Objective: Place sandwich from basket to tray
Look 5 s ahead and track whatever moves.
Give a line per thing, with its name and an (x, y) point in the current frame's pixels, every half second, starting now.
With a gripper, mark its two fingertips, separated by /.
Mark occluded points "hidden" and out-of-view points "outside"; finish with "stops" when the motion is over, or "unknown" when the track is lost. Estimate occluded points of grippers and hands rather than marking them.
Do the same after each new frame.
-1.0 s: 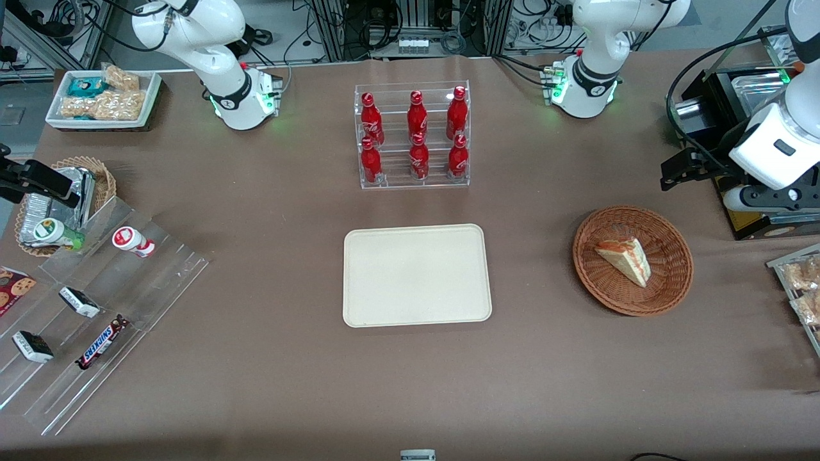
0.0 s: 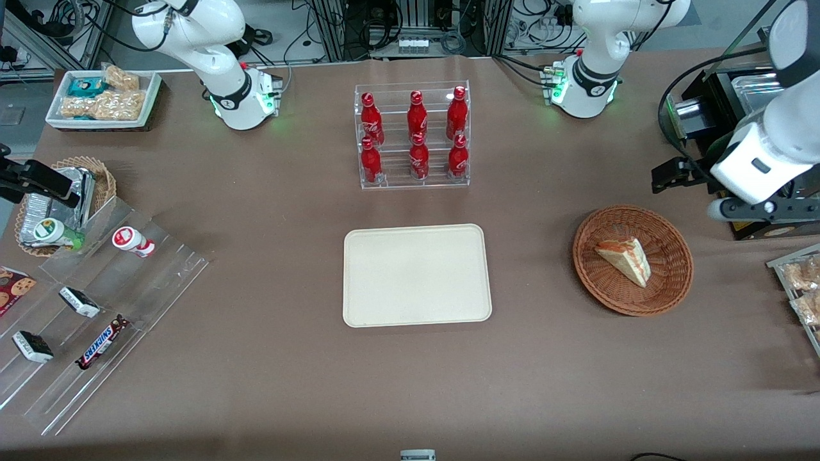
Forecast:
triangular sandwich: (625, 260) (625, 260) (625, 260) (620, 260) (609, 260) (598, 260) (552, 263) (467, 268) (418, 272) stops
gripper: (656, 188)/(707, 188) (634, 211)/(678, 210) (634, 236)/(669, 223) (629, 260)/(647, 233) (623, 265)/(634, 243) (625, 253)/(628, 247) (547, 254)/(551, 251) (458, 255)/(463, 253) (413, 261)/(418, 260) (416, 262)/(420, 261) (401, 262)/(424, 260)

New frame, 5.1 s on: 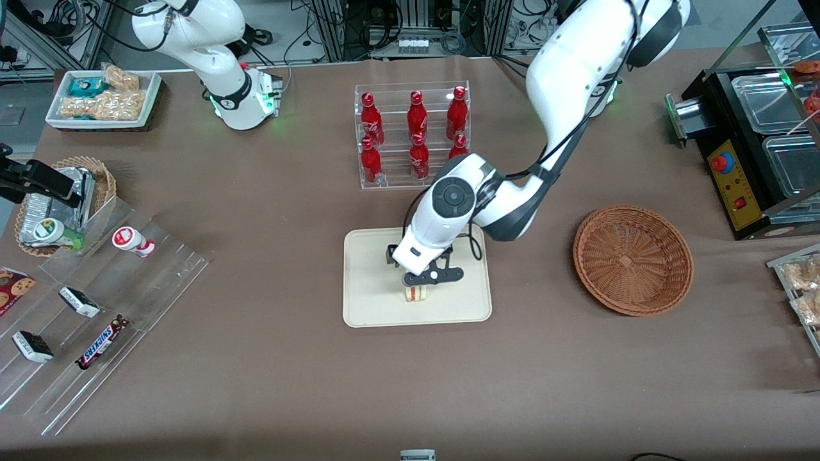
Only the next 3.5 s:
gripper: (398, 264)/(427, 261) (457, 257)/(497, 247) (534, 253)/(576, 243) (595, 218)/(642, 211) (662, 182)/(714, 179) (684, 177)/(737, 175) stops

